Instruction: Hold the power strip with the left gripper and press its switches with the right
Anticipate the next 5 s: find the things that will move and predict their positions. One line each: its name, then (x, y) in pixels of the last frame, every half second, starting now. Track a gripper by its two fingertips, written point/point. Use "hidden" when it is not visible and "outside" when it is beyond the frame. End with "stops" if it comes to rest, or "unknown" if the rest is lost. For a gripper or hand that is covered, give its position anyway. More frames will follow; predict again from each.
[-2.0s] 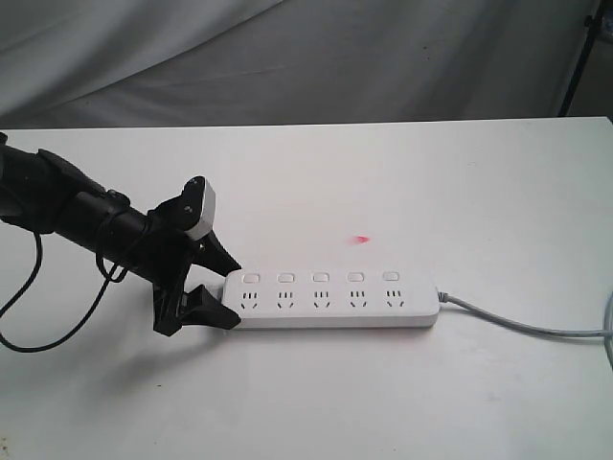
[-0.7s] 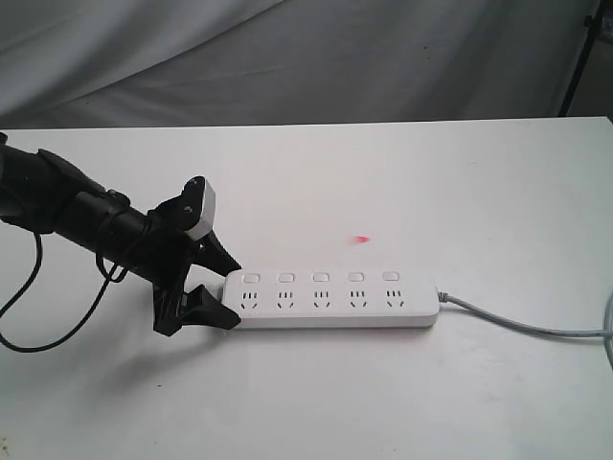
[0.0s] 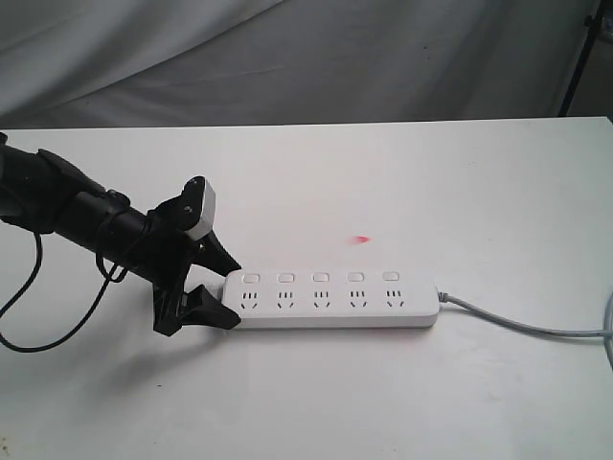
left gripper: (239, 321)/(240, 268) (243, 297)/(244, 257) (247, 274)/(248, 247) (251, 250)/(252, 236) (245, 177)/(246, 164) (238, 104)/(240, 93) outside outside outside outside outside

